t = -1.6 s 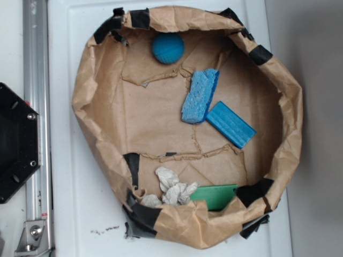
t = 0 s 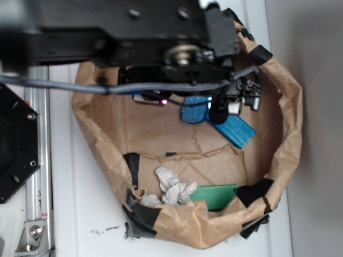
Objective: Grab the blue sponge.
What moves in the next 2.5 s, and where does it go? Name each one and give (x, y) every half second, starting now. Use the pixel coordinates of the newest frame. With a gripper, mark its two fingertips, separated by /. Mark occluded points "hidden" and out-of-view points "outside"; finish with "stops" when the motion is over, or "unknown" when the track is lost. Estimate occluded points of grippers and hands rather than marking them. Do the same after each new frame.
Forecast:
blue sponge: (200, 96) (198, 99) (196, 101) (195, 103) (197, 100) (176, 108)
black robot gripper: (166, 98)/(210, 101) (173, 98)/(207, 101) (181, 98)/(205, 102) (189, 96)/(204, 101) (199, 83)/(210, 96) (184, 94)/(191, 112)

